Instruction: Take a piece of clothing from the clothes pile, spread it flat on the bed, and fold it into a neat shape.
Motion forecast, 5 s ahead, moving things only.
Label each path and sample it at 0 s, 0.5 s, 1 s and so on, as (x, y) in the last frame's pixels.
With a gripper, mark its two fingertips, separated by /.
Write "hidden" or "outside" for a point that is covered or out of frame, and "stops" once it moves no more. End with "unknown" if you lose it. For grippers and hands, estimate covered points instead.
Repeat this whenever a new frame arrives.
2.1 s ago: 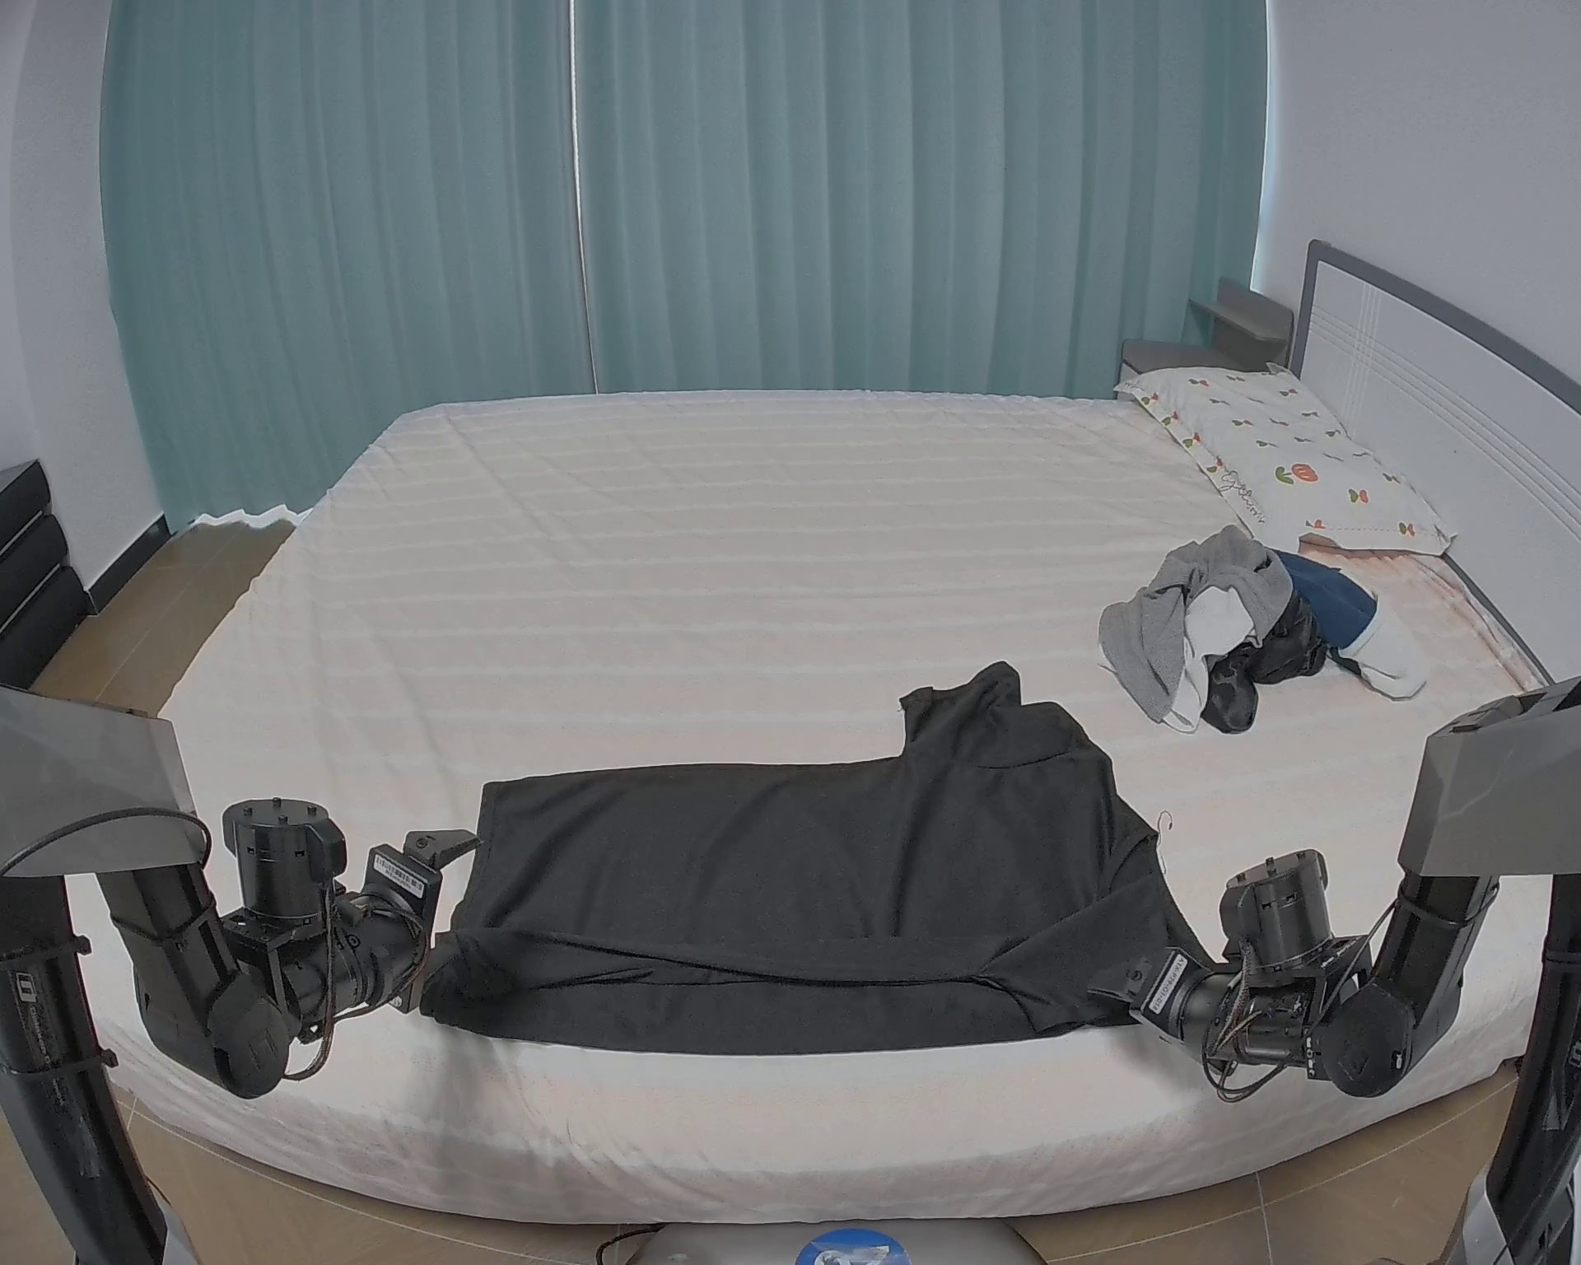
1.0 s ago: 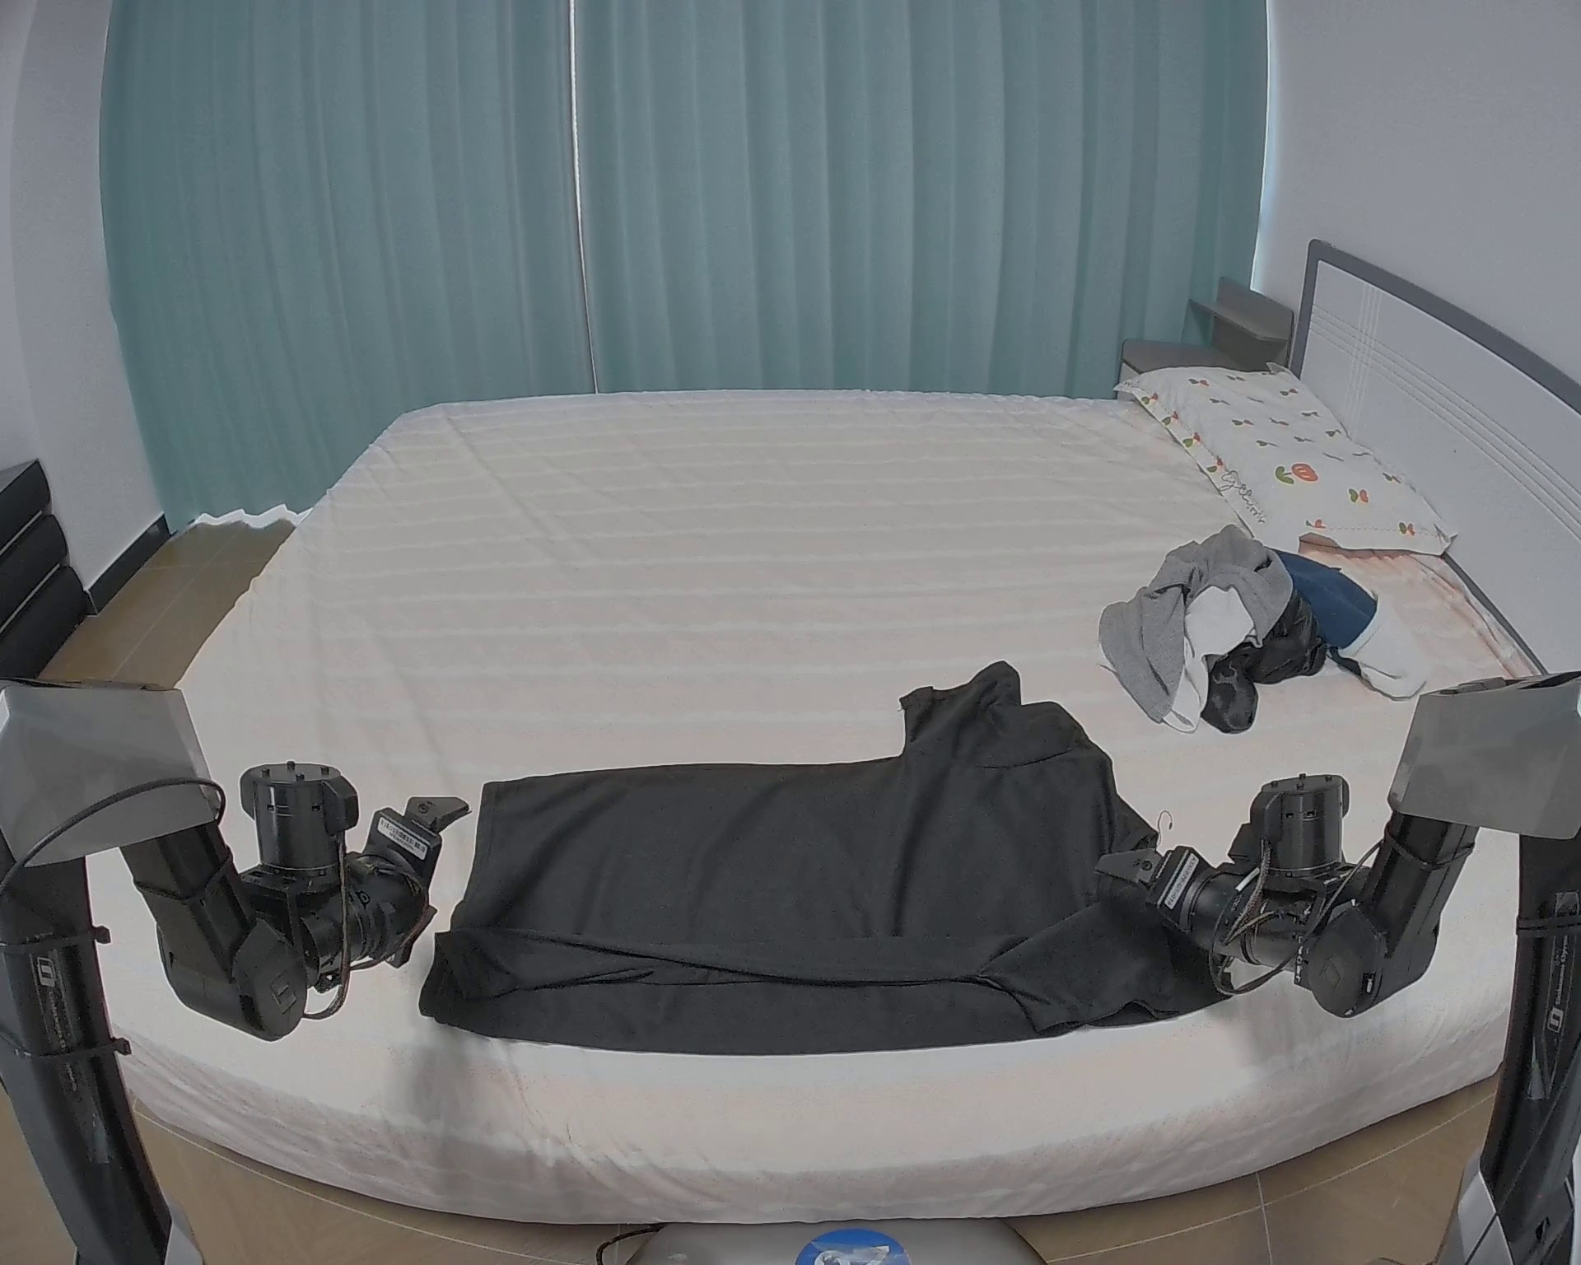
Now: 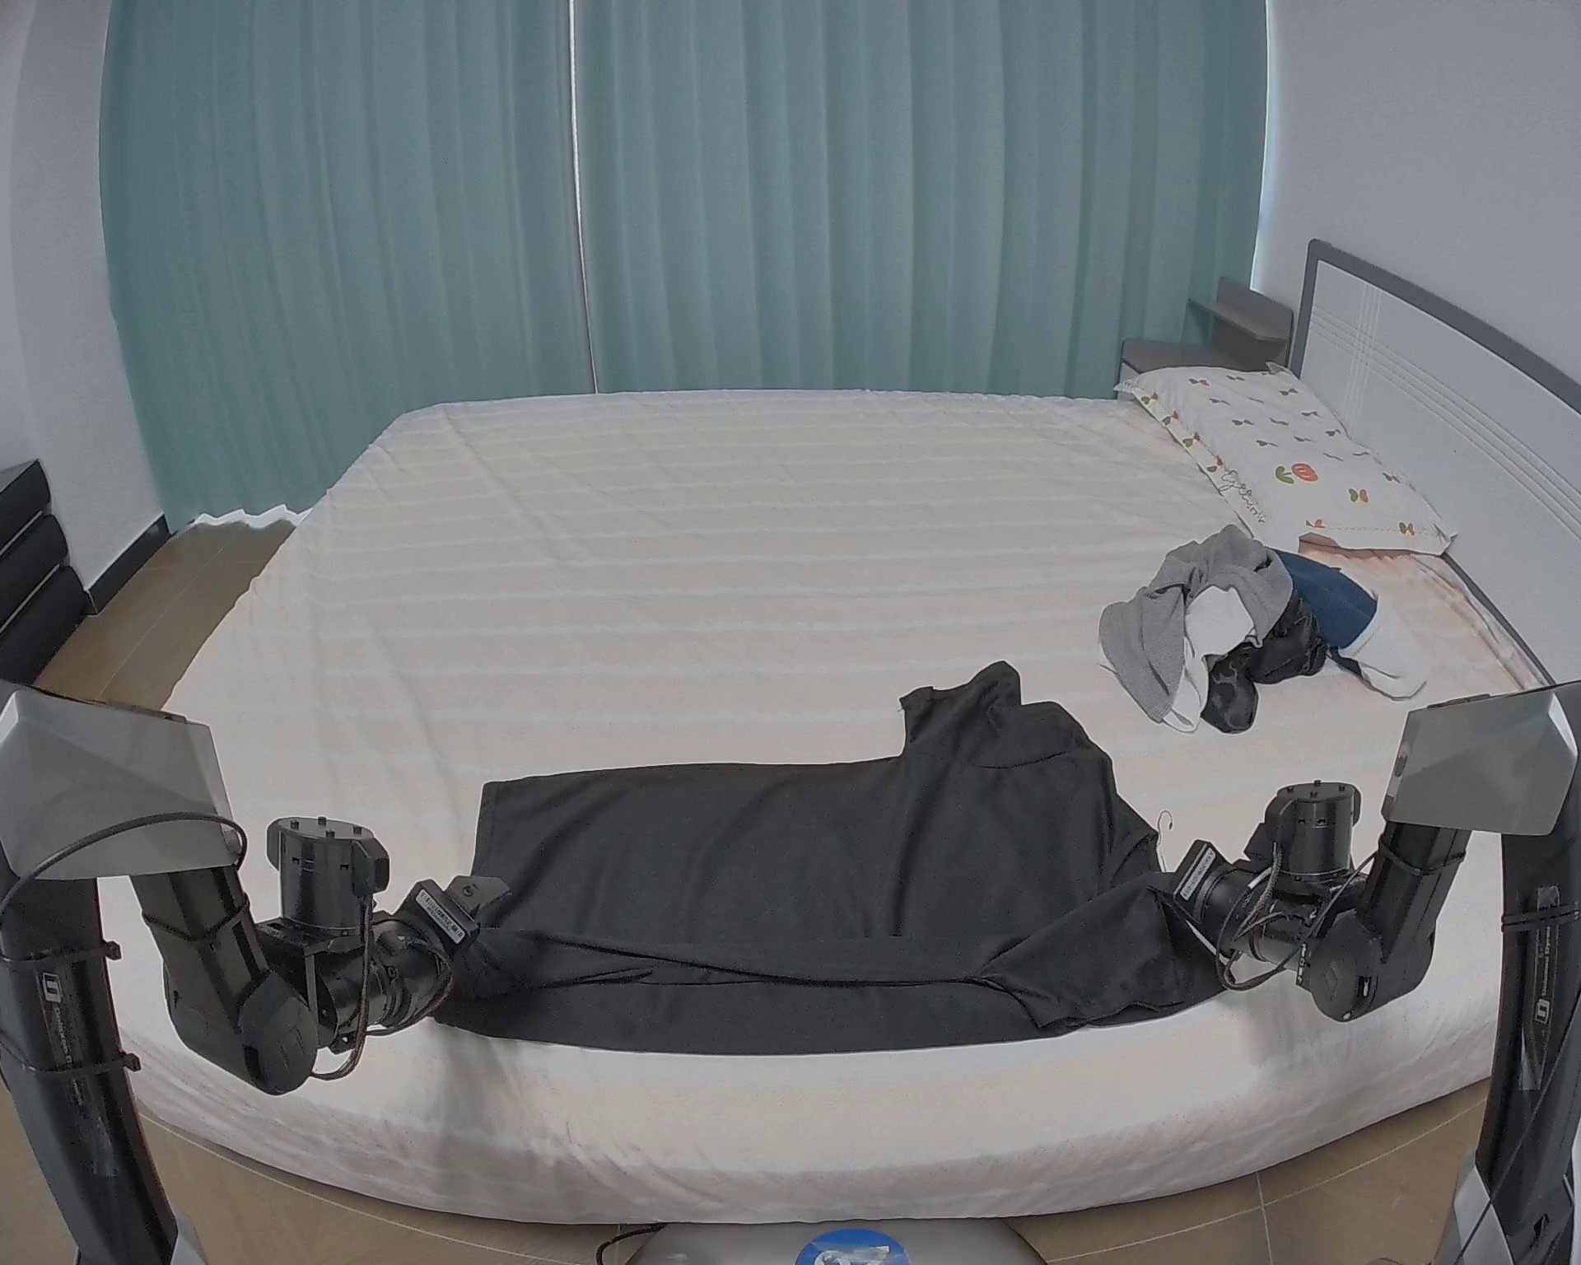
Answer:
robot's left gripper: (438, 968)/(499, 890) (452, 980)/(518, 914) (462, 928)/(466, 923) (440, 879)/(443, 874) (438, 882)/(441, 878) (440, 890)/(443, 886) (433, 905)/(452, 877) (405, 955)/(455, 869) (403, 963)/(483, 915) (430, 972)/(512, 932) (436, 983)/(493, 956)
robot's right gripper: (1157, 871)/(1159, 874) (1155, 877)/(1158, 880) (1155, 877)/(1158, 879) (1156, 867)/(1159, 870) (1166, 847)/(1169, 850) (1166, 837)/(1168, 841) (1138, 823)/(1175, 869) (1151, 820)/(1200, 888) (1157, 858)/(1219, 907) (1147, 885)/(1207, 928) (1149, 888)/(1209, 929)

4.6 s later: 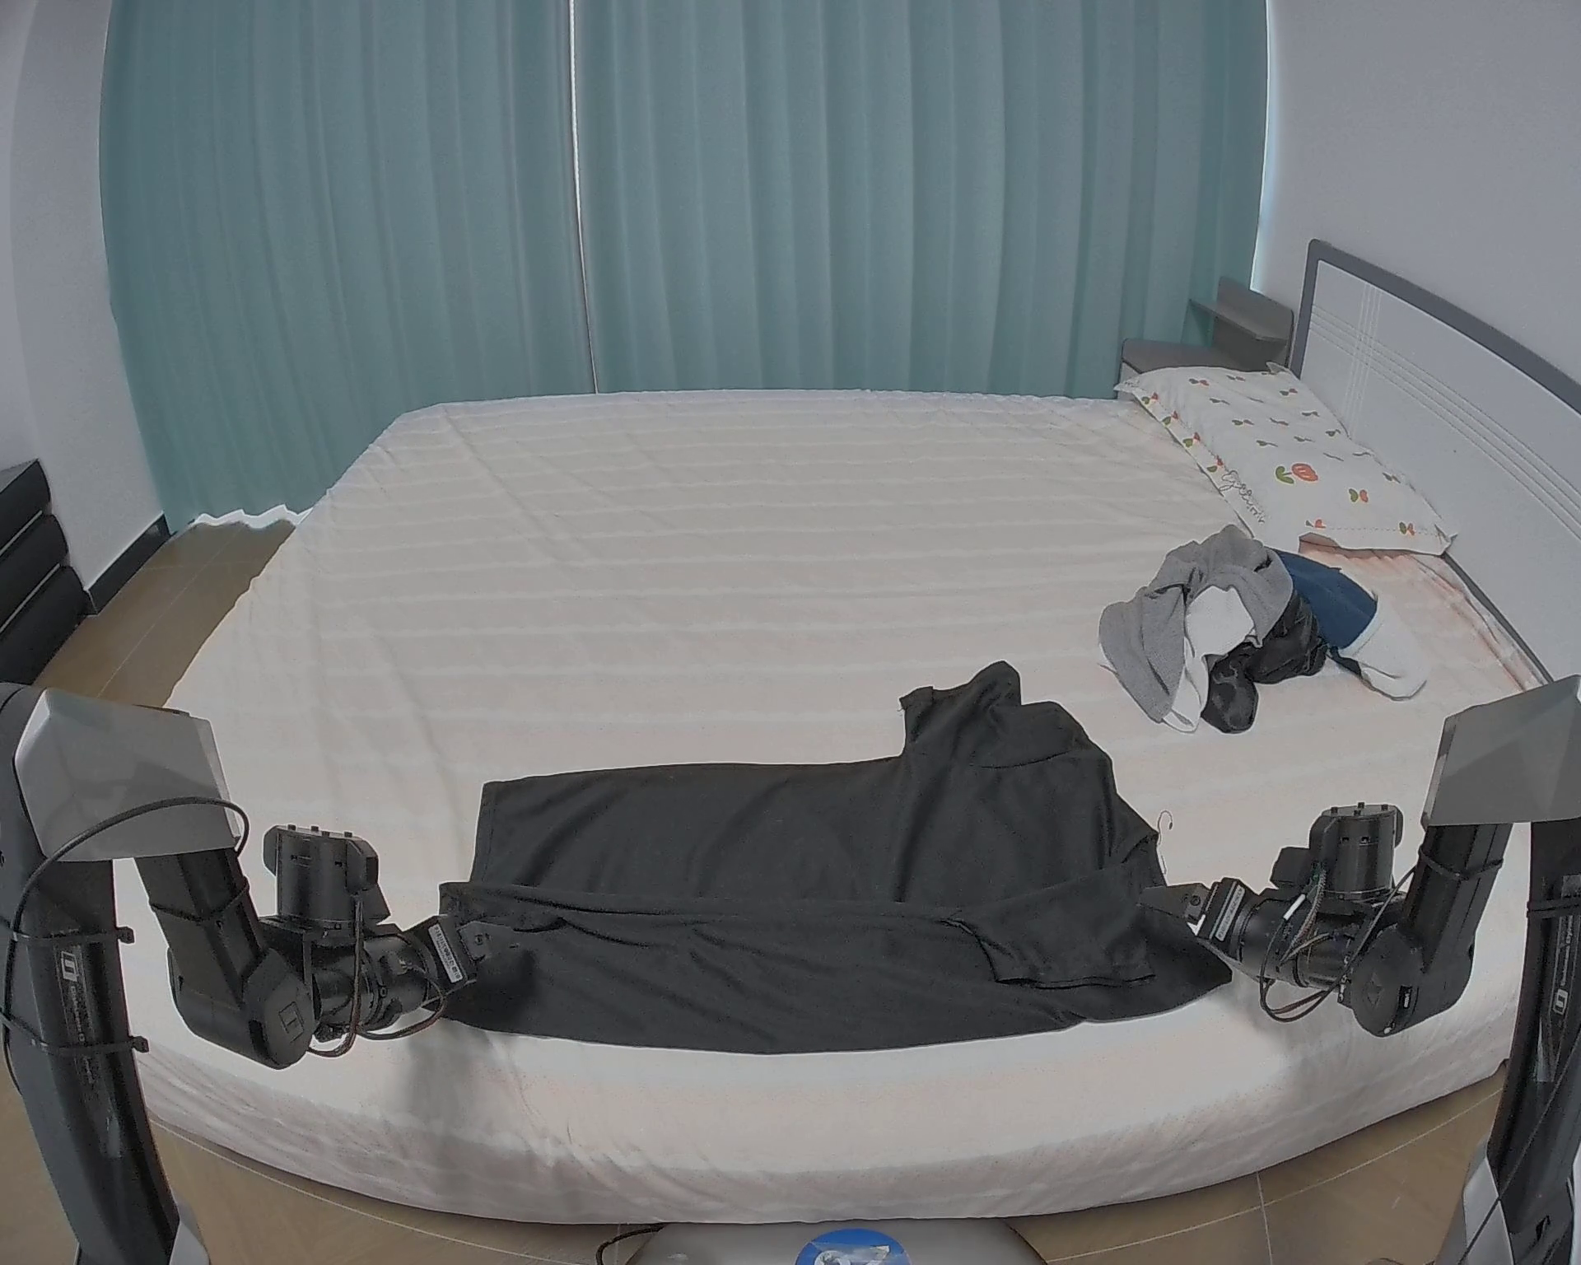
robot's left gripper: (428, 976)/(511, 937) (447, 977)/(470, 966) (445, 991)/(450, 989) (439, 997)/(443, 995) (420, 1003)/(425, 1002) (395, 1006)/(400, 1004) (385, 1017)/(390, 1016) (347, 1021)/(430, 998) (344, 957)/(408, 897) (420, 947)/(488, 884) (453, 936)/(459, 930)
robot's right gripper: (1147, 886)/(1207, 928) (1149, 886)/(1209, 928) (1144, 884)/(1204, 923) (1186, 935)/(1189, 937) (1210, 946)/(1213, 948) (1222, 966)/(1225, 967) (1221, 983)/(1225, 985) (1193, 963)/(1242, 981) (1195, 885)/(1252, 924) (1175, 893)/(1231, 933) (1174, 895)/(1230, 934)

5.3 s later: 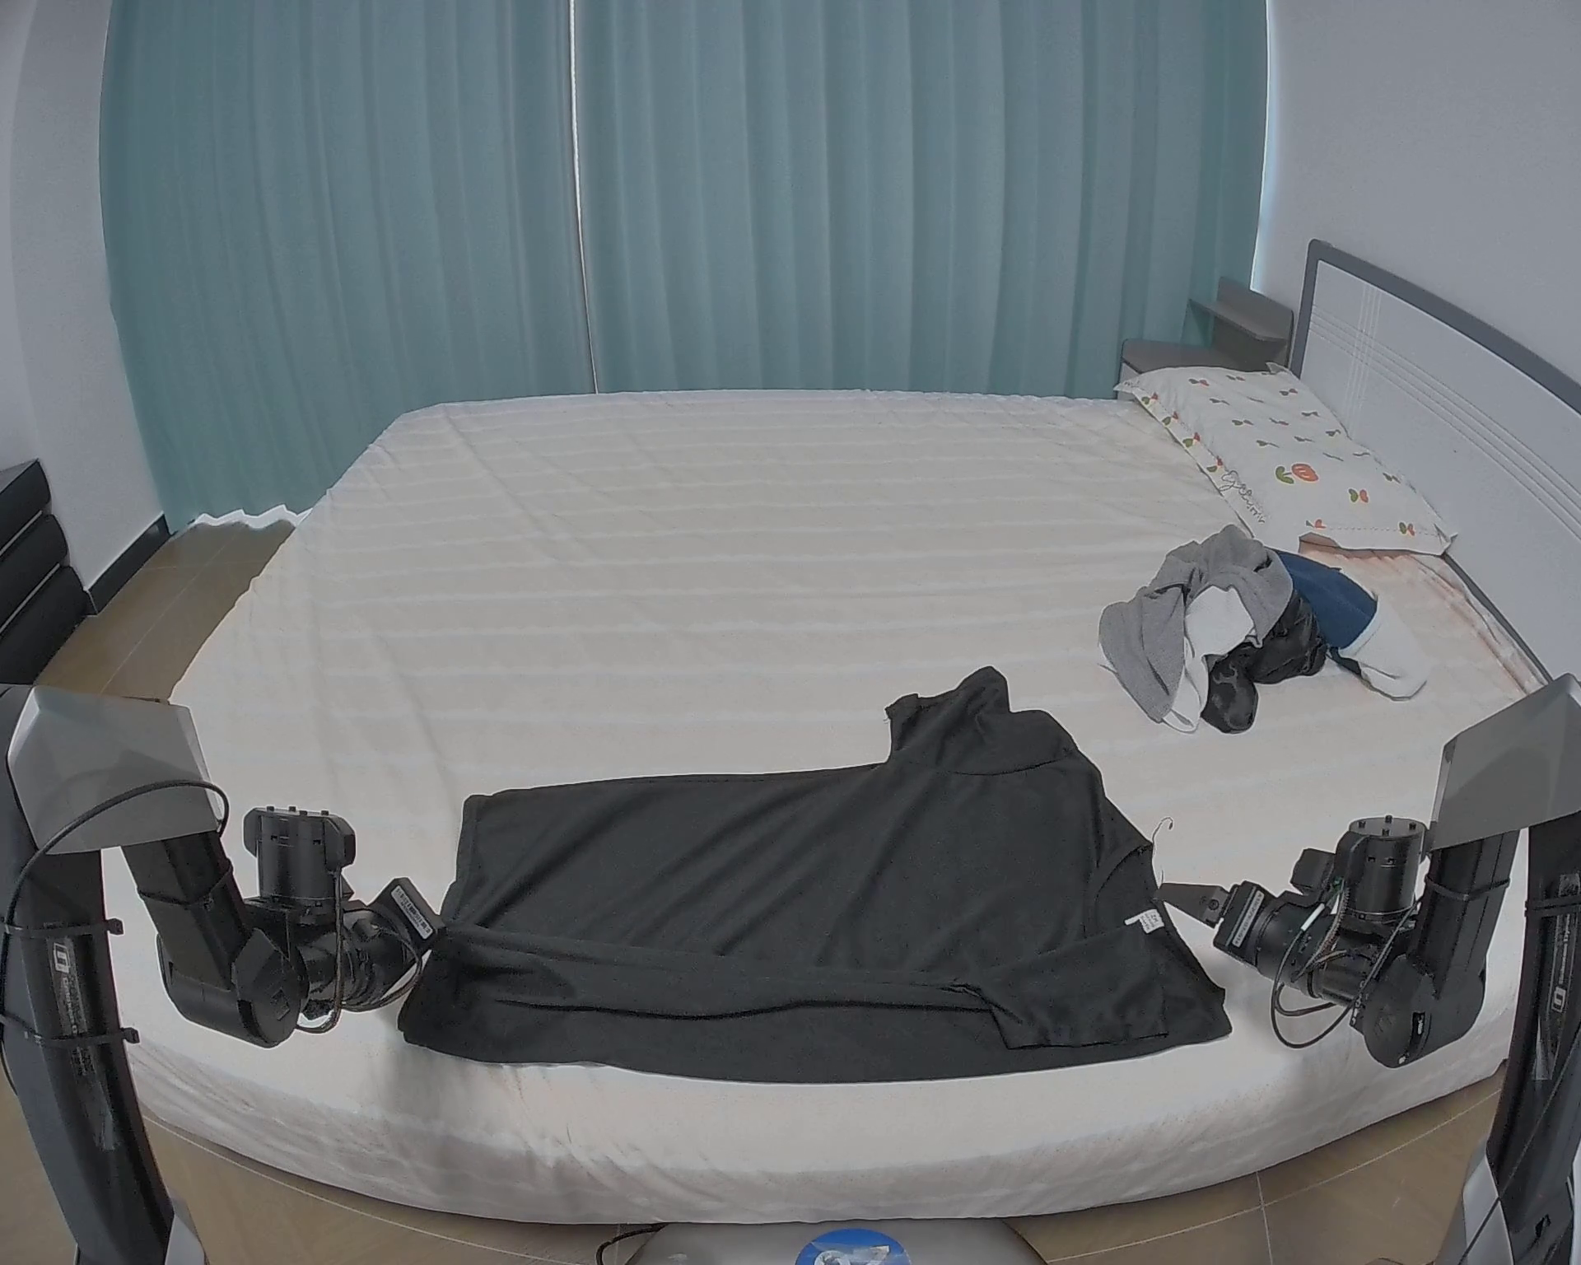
robot's left gripper: (433, 930)/(436, 927) (424, 924)/(428, 920) (426, 925)/(429, 921) (426, 925)/(429, 921) (425, 926)/(429, 922) (425, 929)/(429, 925) (406, 951)/(452, 900) (374, 927)/(435, 851) (424, 1076)/(498, 1006) (426, 1064)/(507, 1000) (460, 1034)/(466, 1029)
robot's right gripper: (1162, 881)/(1221, 917) (1111, 878)/(1174, 909) (1070, 897)/(1135, 924) (1115, 911)/(1119, 913) (1129, 883)/(1132, 885) (1134, 842)/(1137, 844) (1103, 842)/(1147, 865) (1137, 840)/(1191, 896) (1145, 884)/(1187, 963) (1125, 935)/(1172, 1009) (1114, 949)/(1165, 1021)

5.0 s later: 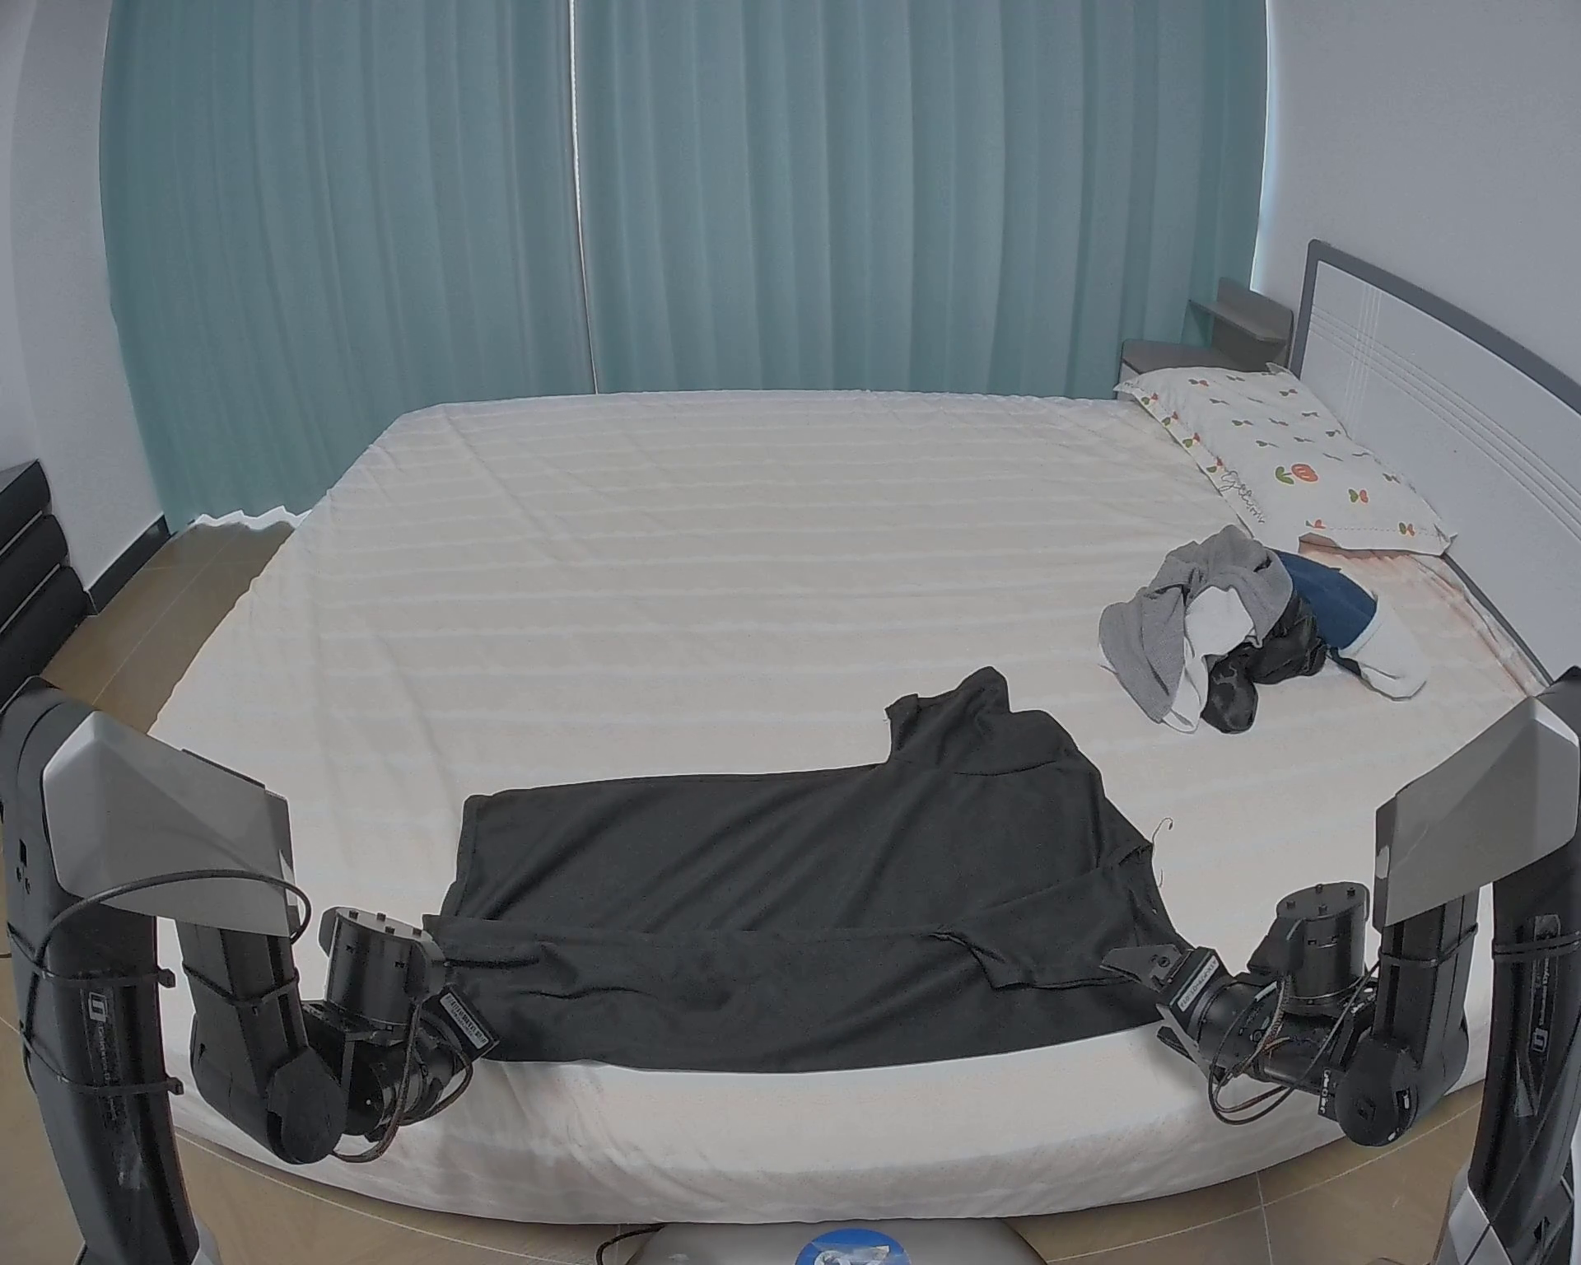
black T-shirt: (820, 909) (820, 909) (820, 909) (823, 904) (818, 929) (813, 951) (813, 959) (816, 960) (835, 966) (842, 977) (842, 990)
robot's left gripper: (460, 1034)/(466, 1029) (463, 1030)/(467, 1026) (458, 1027)/(462, 1024) (427, 1008)/(431, 1004) (408, 1043)/(413, 1040) (397, 1071)/(406, 1067) (344, 1057)/(434, 1015) (337, 1018)/(418, 965) (340, 1012)/(416, 951) (389, 966)/(459, 894) (419, 861)/(489, 792)
robot's right gripper: (1114, 949)/(1165, 1021) (1103, 944)/(1161, 1010) (1139, 982)/(1142, 986) (1154, 989)/(1158, 993) (1160, 1030)/(1164, 1034) (1146, 1062)/(1153, 1066) (1156, 971)/(1228, 1013) (1202, 916)/(1268, 964) (1198, 904)/(1262, 954) (1176, 913)/(1242, 961) (1162, 897)/(1225, 948)

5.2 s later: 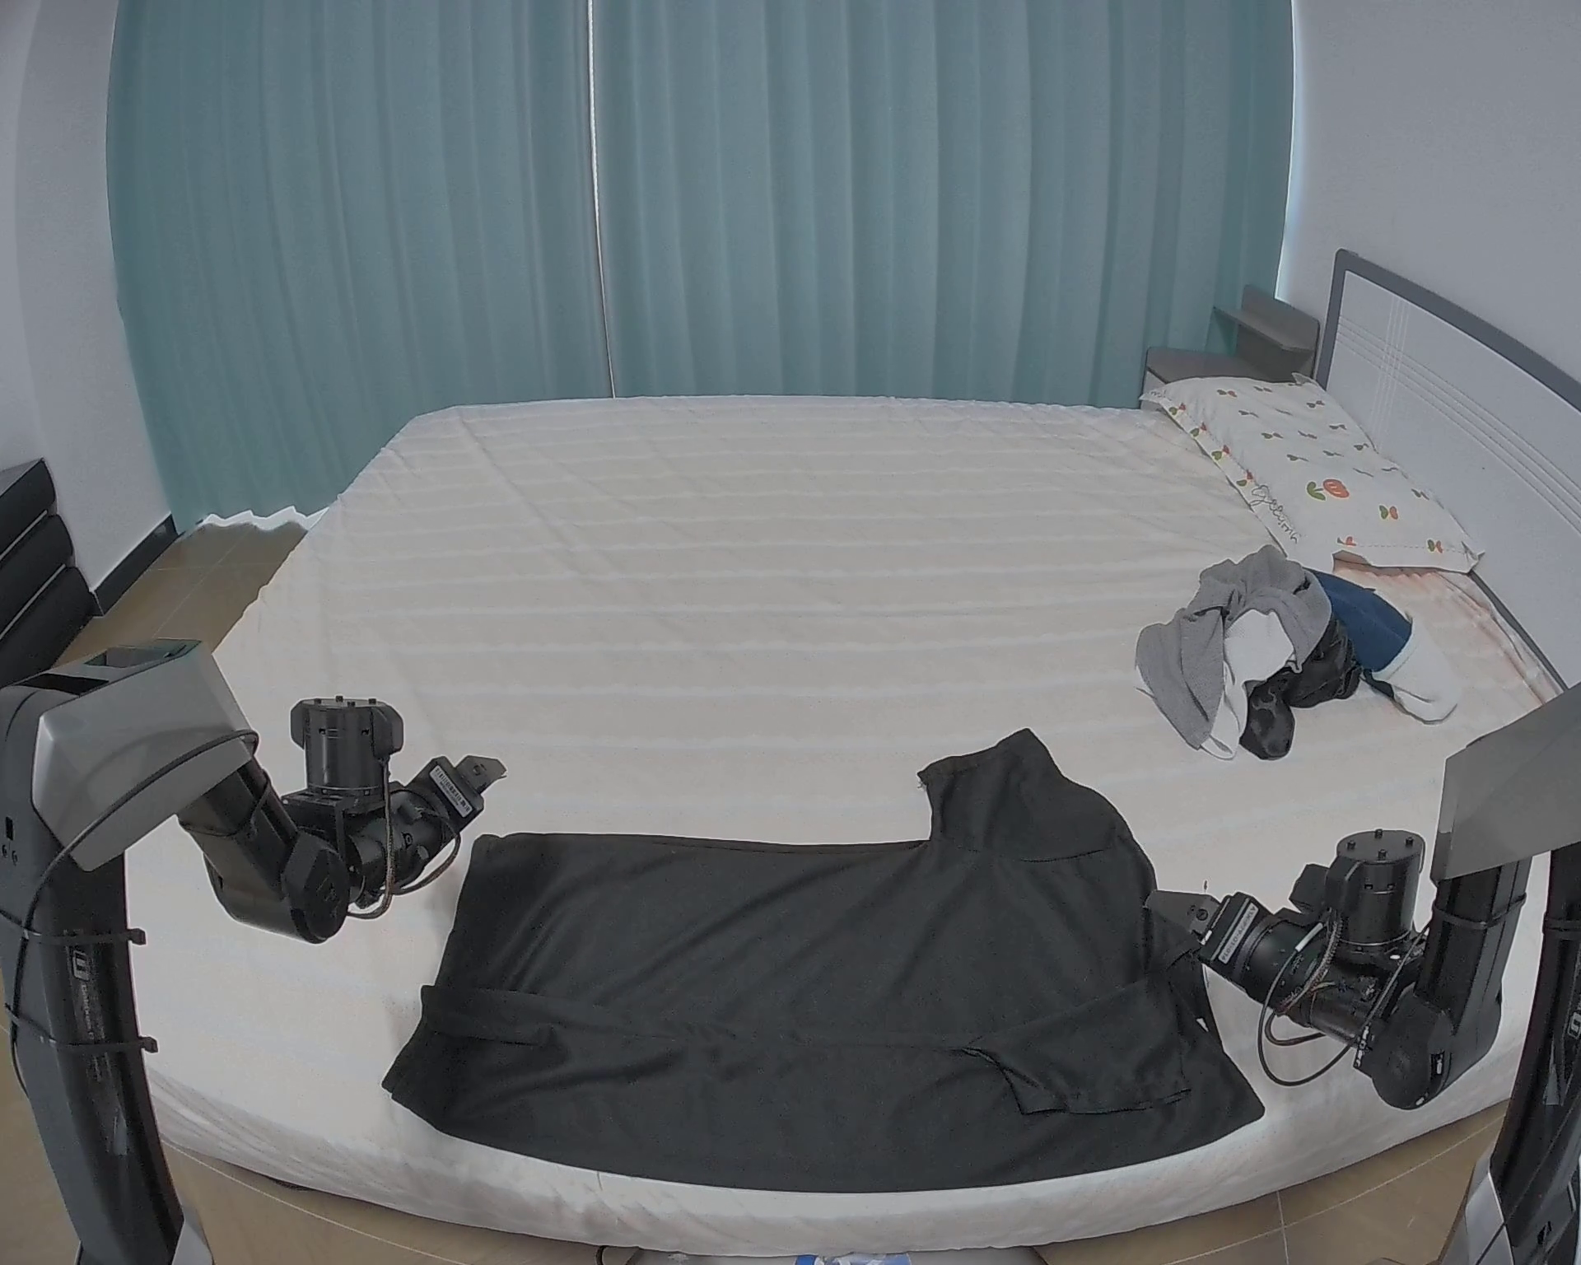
robot's left gripper: (435, 833)/(503, 767) (453, 839)/(519, 781) (480, 858)/(523, 830) (483, 841)/(487, 838) (457, 859)/(515, 820) (466, 851)/(539, 805) (493, 834)/(498, 832) (484, 824)/(488, 822) (483, 830)/(487, 827) (480, 836)/(484, 833) (472, 837)/(475, 834)
robot's right gripper: (1157, 886)/(1222, 935) (1115, 797)/(1184, 844) (1090, 773)/(1149, 826) (1092, 788)/(1151, 841) (1094, 785)/(1151, 840) (1090, 790)/(1147, 844) (1109, 774)/(1164, 831) (1106, 756)/(1160, 814) (1058, 760)/(1125, 802) (1058, 759)/(1126, 795) (1098, 782)/(1101, 784)

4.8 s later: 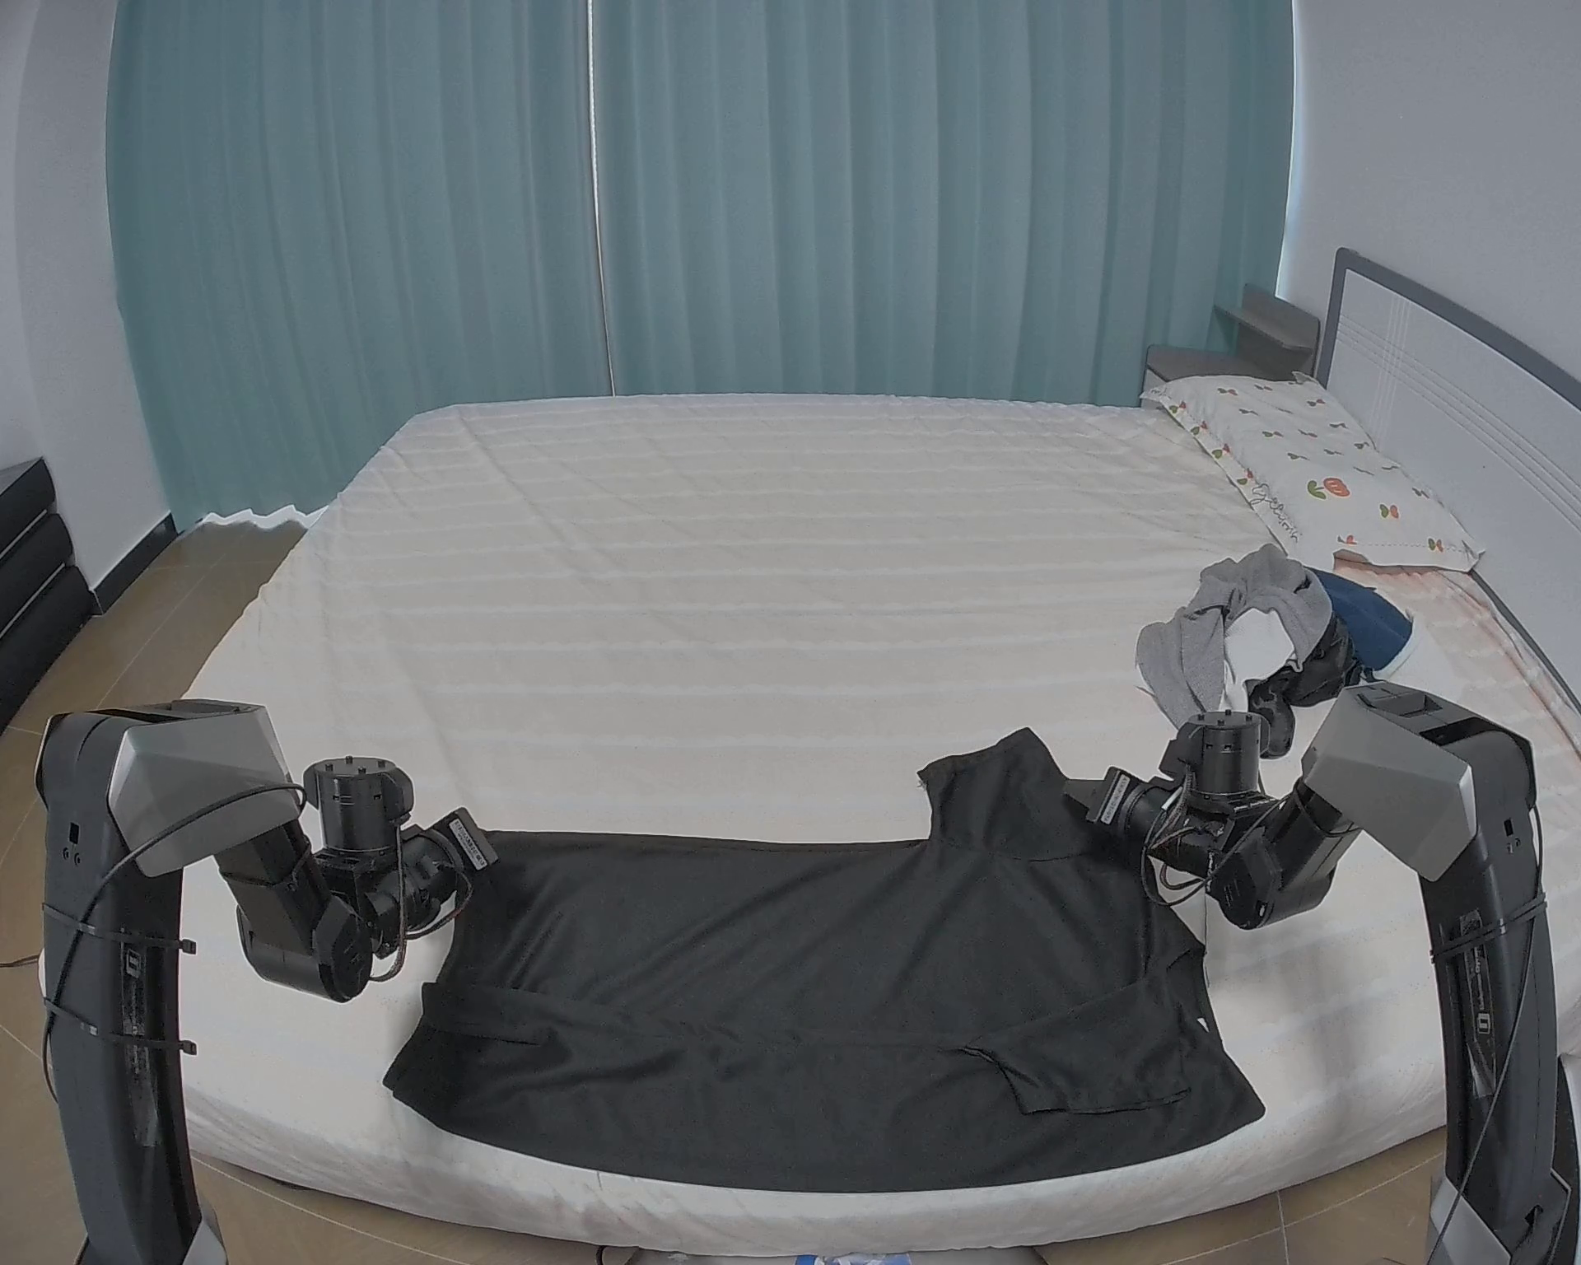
black T-shirt: (842, 993) (837, 988) (827, 986) (829, 1001) (831, 1017) (833, 1033) (830, 1046) stops
robot's left gripper: (474, 837)/(478, 834) (461, 823)/(465, 820) (445, 811)/(449, 808) (440, 820)/(444, 818) (432, 841)/(435, 839) (429, 932)/(433, 931) (415, 995)/(419, 994) (408, 1026)/(413, 1025) (409, 1045)/(413, 1044) (366, 1020)/(438, 986) (381, 912)/(439, 851)
robot's right gripper: (1080, 778)/(1106, 792) (1116, 762)/(1119, 764) (1139, 765)/(1142, 768) (1150, 809)/(1153, 812) (1158, 859)/(1161, 862) (1174, 907)/(1176, 909) (1183, 960)/(1186, 961) (1196, 967)/(1200, 968) (1194, 979)/(1200, 981) (1176, 925)/(1234, 956) (1177, 808)/(1219, 869)

